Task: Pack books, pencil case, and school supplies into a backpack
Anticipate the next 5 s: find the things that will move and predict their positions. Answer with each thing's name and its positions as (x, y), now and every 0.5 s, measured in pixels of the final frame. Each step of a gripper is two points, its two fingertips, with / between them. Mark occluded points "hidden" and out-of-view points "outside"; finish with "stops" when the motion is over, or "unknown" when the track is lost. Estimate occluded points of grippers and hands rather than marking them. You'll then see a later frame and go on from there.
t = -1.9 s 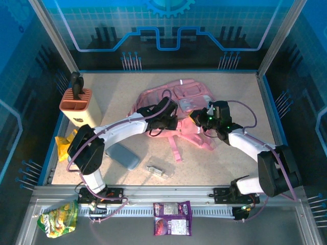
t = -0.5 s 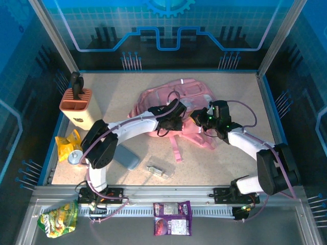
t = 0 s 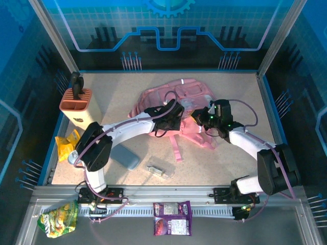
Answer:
robot's left gripper: (173, 120)/(173, 120) (163, 123)/(164, 123) (175, 126)/(175, 126) (175, 126)/(175, 126) (174, 128)/(177, 129) (175, 129)/(175, 129) (158, 123)/(159, 123) (179, 126)/(180, 126) (182, 128)/(182, 128) (181, 129)/(181, 129) (160, 125)/(160, 125)
robot's right gripper: (191, 113)/(192, 113) (196, 105)/(197, 106) (195, 106)/(199, 113) (185, 115)/(188, 120) (185, 118)/(185, 118) (185, 117)/(186, 117) (193, 114)/(193, 114) (196, 98)/(201, 104) (191, 119)/(196, 126) (190, 120)/(190, 121) (198, 112)/(199, 112)

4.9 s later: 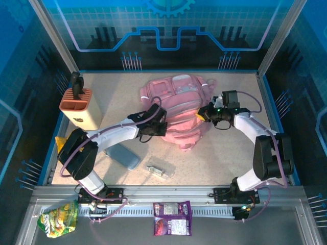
robot's left gripper: (162, 127)/(162, 127) (173, 128)/(174, 128) (186, 131)/(186, 131) (183, 131)/(183, 131) (161, 116)/(161, 116) (156, 106)/(157, 106) (144, 111)/(151, 111) (127, 120)/(141, 118) (106, 131)/(123, 123) (100, 135)/(117, 126) (98, 136)/(115, 126)
robot's right gripper: (197, 113)/(198, 113) (198, 108)/(203, 115) (193, 122)/(198, 129) (195, 122)/(195, 123) (195, 120)/(196, 120) (186, 117)/(186, 117) (179, 118)/(184, 122) (162, 131)/(175, 129) (141, 162)/(154, 151) (127, 167)/(138, 152) (124, 166)/(135, 152)

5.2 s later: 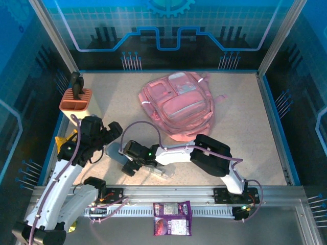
blue-gray pencil case: (122, 155) (140, 144) (157, 133) (174, 122) (191, 124) (208, 127) (220, 128) (219, 128) (217, 127) (207, 123) (193, 115)
robot's left gripper: (98, 137)/(114, 126) (98, 137)/(114, 127) (96, 131)/(113, 121) (112, 117)/(129, 112) (152, 117)/(168, 121) (176, 117)/(186, 126) (185, 119)/(189, 123) (187, 115)/(190, 119) (187, 111)/(187, 111) (183, 99)/(183, 99) (177, 97)/(177, 97)
robot's right gripper: (124, 167)/(135, 152) (125, 165)/(134, 153) (133, 157)/(142, 145) (169, 135)/(182, 128) (205, 136)/(220, 134) (213, 137)/(228, 137) (214, 137)/(228, 139) (213, 136)/(227, 139) (213, 136)/(227, 139) (205, 134)/(217, 135) (190, 122)/(201, 122)

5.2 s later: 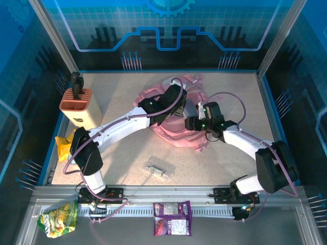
pink backpack: (176, 110) (176, 110) (176, 110) (176, 110) (176, 111) (176, 111) (176, 111) (176, 111) (176, 110) (171, 109) (169, 108)
robot's left gripper: (176, 98)/(176, 98) (176, 100)/(176, 100) (177, 101)/(178, 101) (178, 102)/(178, 102) (177, 110)/(185, 113) (146, 116)/(154, 113) (143, 116)/(149, 111) (150, 113)/(153, 110) (151, 110)/(151, 110) (151, 117)/(151, 117) (156, 121)/(156, 121)
robot's right gripper: (187, 120)/(197, 120) (187, 118)/(201, 117) (189, 124)/(195, 125) (181, 115)/(188, 115) (191, 119)/(206, 118) (187, 130)/(201, 131) (182, 132)/(195, 134) (181, 131)/(194, 134) (180, 123)/(193, 127) (174, 103)/(188, 107) (188, 115)/(203, 116)

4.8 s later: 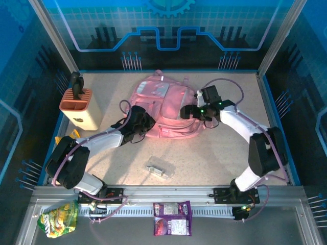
pink backpack: (167, 108) (172, 108) stops
robot's left gripper: (153, 119)/(153, 119) (159, 122)/(159, 122) (162, 122)/(162, 122) (162, 120)/(162, 120) (162, 120)/(162, 119) (162, 119)/(162, 119) (157, 117)/(157, 117) (156, 117)/(156, 117) (156, 117)/(156, 117) (157, 117)/(158, 117) (159, 117)/(159, 117)
robot's right gripper: (183, 112)/(198, 114) (181, 130)/(194, 127) (165, 136)/(172, 134) (166, 132)/(172, 130) (169, 129)/(171, 128) (173, 129)/(173, 129) (188, 130)/(189, 130) (178, 133)/(182, 132) (169, 133)/(176, 132) (170, 130)/(175, 129) (172, 127)/(177, 126)

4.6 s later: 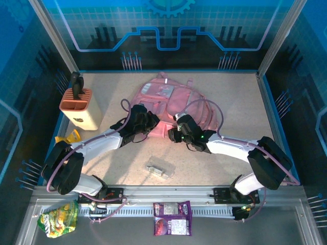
pink backpack: (173, 109) (173, 108) (174, 108) (174, 108) (175, 109) (174, 108) (173, 108) (177, 107) stops
robot's left gripper: (157, 117)/(158, 117) (159, 117)/(159, 117) (160, 117)/(160, 117) (160, 117)/(160, 117) (161, 118)/(161, 118) (160, 118)/(160, 118) (159, 117)/(159, 117) (156, 113)/(156, 113) (154, 108)/(156, 106) (164, 124)/(168, 119) (176, 123)/(177, 122)
robot's right gripper: (170, 130)/(176, 129) (172, 127)/(177, 126) (172, 127)/(176, 126) (177, 126)/(177, 126) (187, 128)/(187, 128) (186, 128)/(187, 128) (187, 128)/(187, 128) (194, 129)/(195, 129) (184, 134)/(184, 134) stops

